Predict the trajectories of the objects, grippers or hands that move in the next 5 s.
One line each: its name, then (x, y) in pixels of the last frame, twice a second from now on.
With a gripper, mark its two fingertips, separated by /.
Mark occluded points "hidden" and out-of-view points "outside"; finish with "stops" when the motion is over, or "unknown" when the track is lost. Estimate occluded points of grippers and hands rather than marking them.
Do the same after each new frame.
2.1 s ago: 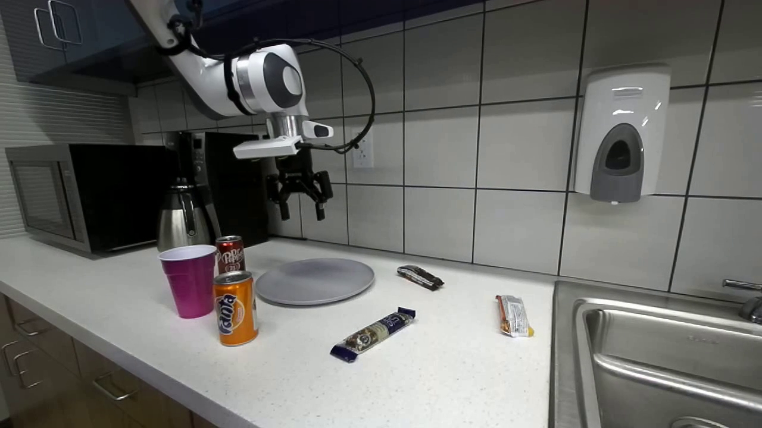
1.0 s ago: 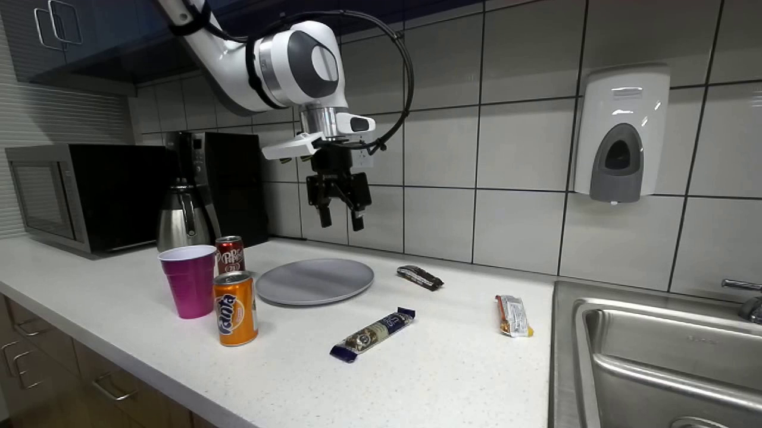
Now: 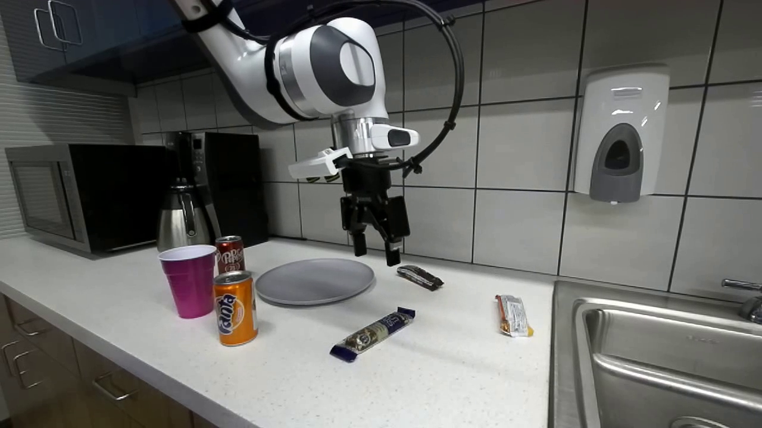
gripper: (394, 264)/(361, 256) (402, 279)/(367, 270) (401, 283)/(366, 274) (401, 290)/(365, 281) (398, 303)/(362, 293) (396, 318)/(359, 307) (395, 327)/(359, 315) (397, 332)/(360, 319) (397, 334)/(366, 323) (390, 334)/(377, 330) (393, 327)/(381, 322)

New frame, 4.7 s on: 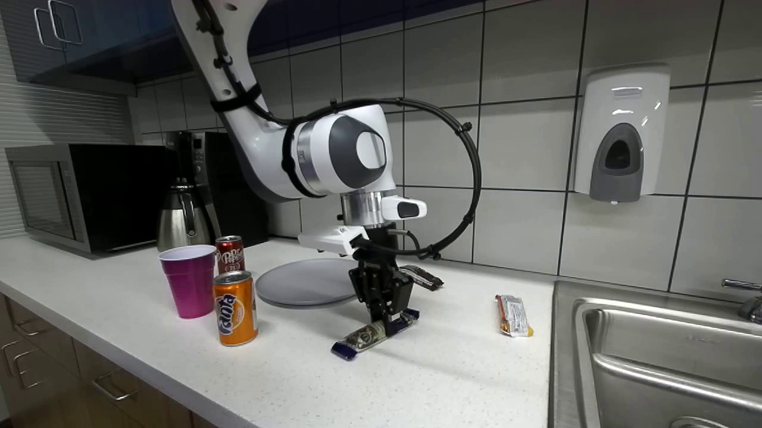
blue-wrapped nut bar: (376, 334) (372, 319) (368, 303) (355, 284) (344, 273) (334, 271) (326, 271) (316, 271) (306, 271) (297, 272) (297, 276)
gripper: (390, 334)/(378, 329) (392, 321)/(379, 317) (381, 303)/(370, 300) (367, 283)/(355, 281) (356, 272)/(344, 270) (346, 272)/(334, 270) (338, 271)/(326, 271) (326, 267)/(314, 266) (314, 268)/(301, 268) (307, 273)/(294, 272) (311, 271)/(288, 269)

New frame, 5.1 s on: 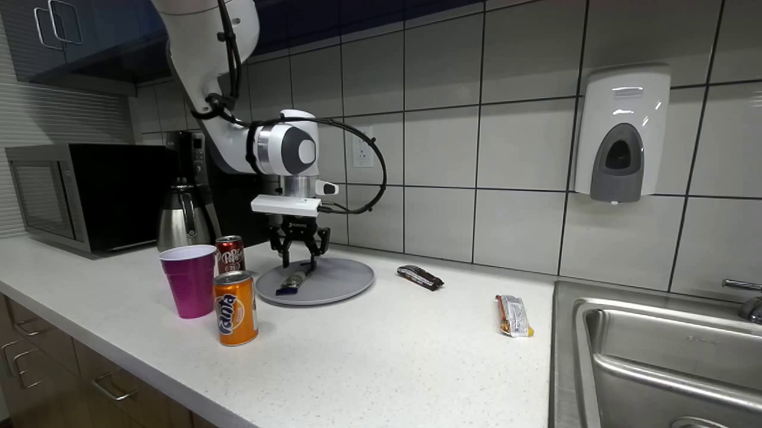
gripper: (312, 269)/(287, 267) (327, 255)/(292, 252) (344, 249)/(309, 247) (358, 248)/(320, 248) (382, 254)/(342, 255) (389, 253)/(350, 255) (389, 253)/(350, 255) (389, 256)/(350, 257) (391, 258)/(352, 260) (399, 260)/(360, 264) (407, 259)/(368, 265)

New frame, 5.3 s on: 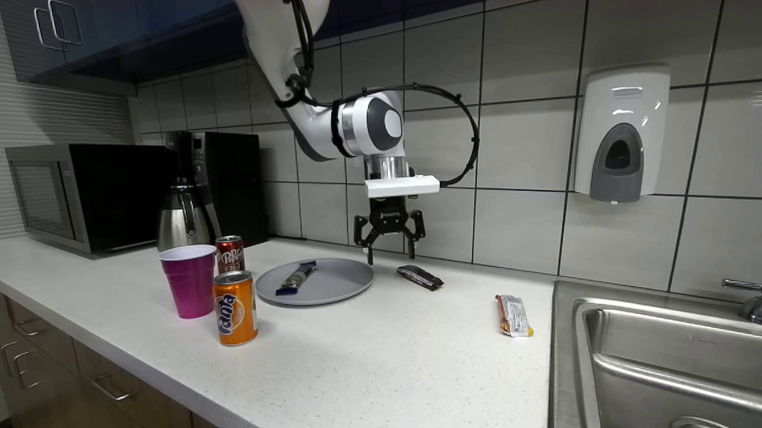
black-wrapped snack bar: (420, 277) (420, 277) (420, 277) (420, 277) (420, 277) (420, 277) (420, 277) (424, 277) (426, 273) (420, 265) (406, 258)
gripper: (411, 259)/(373, 265) (417, 261)/(382, 267) (425, 264)/(391, 271) (430, 268)/(397, 275) (433, 270)/(400, 277) (435, 271)/(402, 278) (435, 272)/(404, 278) (428, 277)/(414, 280) (424, 275)/(418, 277) (420, 267)/(415, 269) (408, 257)/(402, 258)

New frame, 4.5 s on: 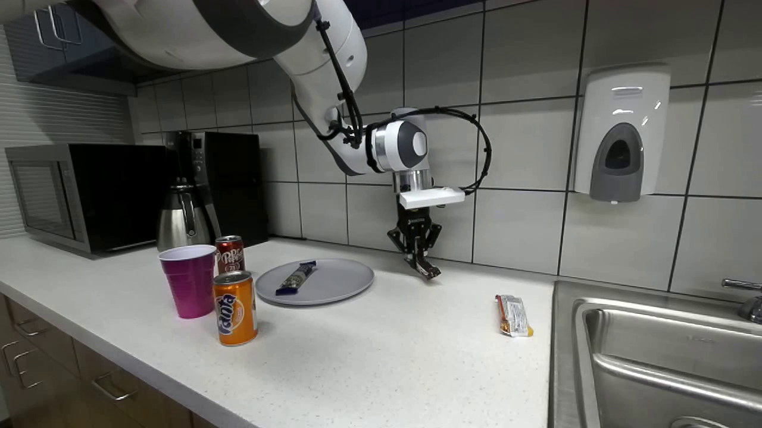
black-wrapped snack bar: (421, 265) (407, 258) (392, 251) (370, 250) (351, 251) (340, 254) (332, 261) (325, 265) (319, 270) stops
gripper: (421, 268)/(415, 269) (409, 257)/(403, 259) (392, 254)/(386, 255) (370, 253)/(364, 254) (352, 253)/(345, 253) (339, 255)/(333, 255) (336, 262)/(329, 262) (328, 266)/(321, 266) (321, 270)/(314, 270) (321, 272)/(310, 271) (333, 269)/(302, 267)

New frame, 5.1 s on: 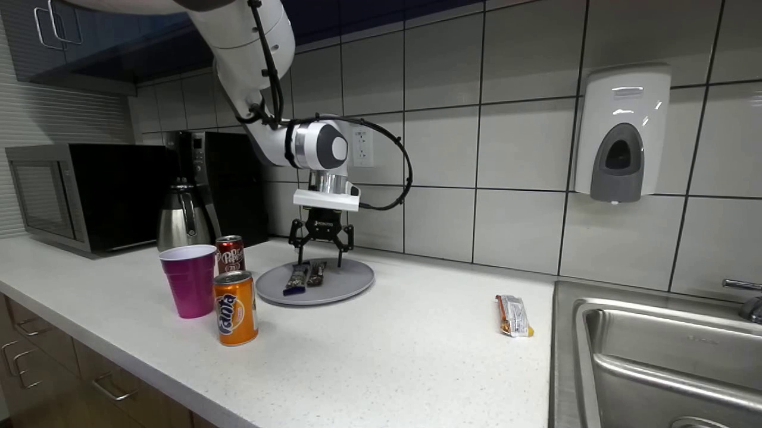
gripper: (338, 267)/(302, 264) (348, 257)/(312, 255) (367, 249)/(330, 247) (388, 249)/(349, 247) (406, 253)/(364, 251) (426, 261)/(381, 259) (452, 266)/(405, 266) (470, 270)/(421, 269) (489, 273)/(437, 273) (510, 284)/(457, 284) (521, 298)/(470, 298)

